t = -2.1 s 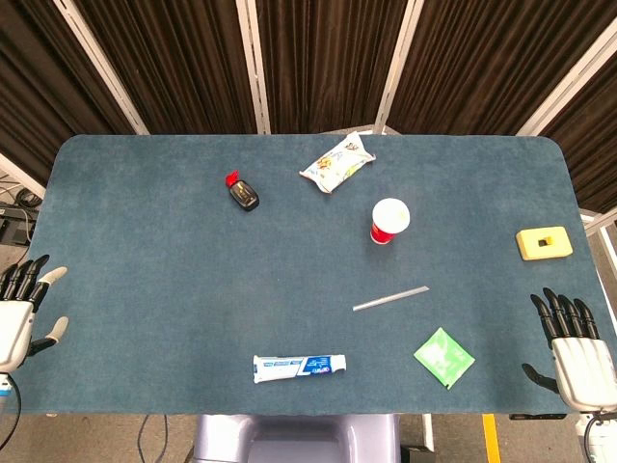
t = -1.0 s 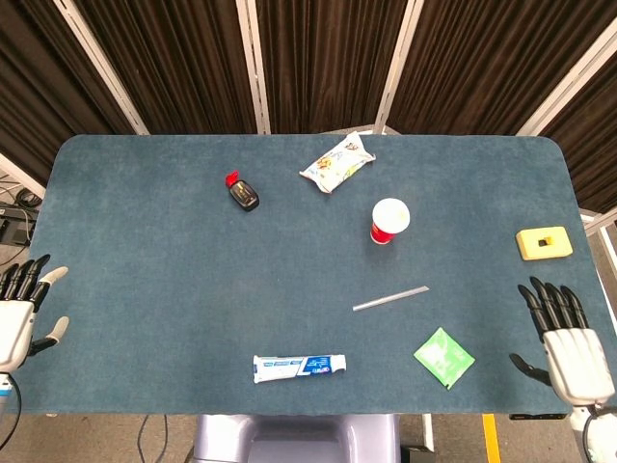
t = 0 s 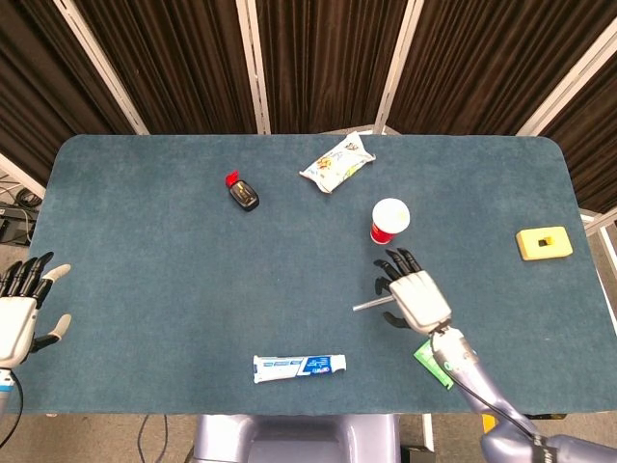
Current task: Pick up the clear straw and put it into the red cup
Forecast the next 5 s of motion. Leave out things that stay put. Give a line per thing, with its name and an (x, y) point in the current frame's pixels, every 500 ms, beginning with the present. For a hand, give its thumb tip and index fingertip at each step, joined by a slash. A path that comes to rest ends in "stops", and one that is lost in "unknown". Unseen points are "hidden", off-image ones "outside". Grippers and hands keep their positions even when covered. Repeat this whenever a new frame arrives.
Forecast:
clear straw: (390, 298) (390, 298) (390, 298) (390, 298) (390, 298) (389, 297) (389, 297) (393, 295) (409, 283) (447, 244) (464, 182)
right robot hand: (384, 314)/(378, 292) (378, 305)/(375, 288) (380, 303)/(378, 290) (385, 303)/(382, 291) (385, 303)/(382, 291) (384, 302)/(381, 292) (384, 301)/(381, 293) (388, 299)/(385, 291) (403, 287)/(400, 279) (441, 244)/(442, 233) (464, 185)/(471, 175)

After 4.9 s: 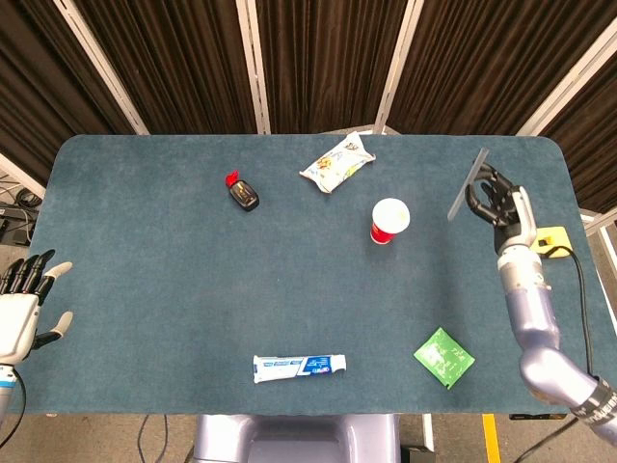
clear straw: (469, 184) (443, 175) (432, 173) (425, 178) (427, 180) (425, 182) (423, 185) (422, 188) (425, 187) (431, 185) (433, 188)
right robot hand: (469, 187)/(476, 176) (443, 177)/(450, 168) (432, 176)/(439, 166) (425, 182)/(433, 173) (427, 184)/(435, 176) (425, 186)/(432, 177) (421, 190)/(429, 181) (416, 194)/(425, 186) (420, 193)/(428, 185) (426, 189)/(435, 182) (430, 192)/(439, 184)

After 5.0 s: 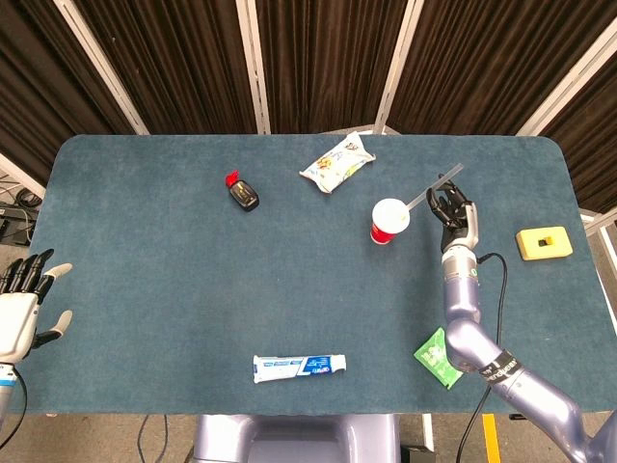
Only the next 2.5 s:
clear straw: (433, 188) (435, 190) (398, 220) stops
right robot hand: (430, 192)/(439, 184) (431, 195)/(441, 187) (417, 201)/(425, 191) (421, 203)/(431, 186) (480, 247)/(497, 212) (509, 326)/(532, 265)

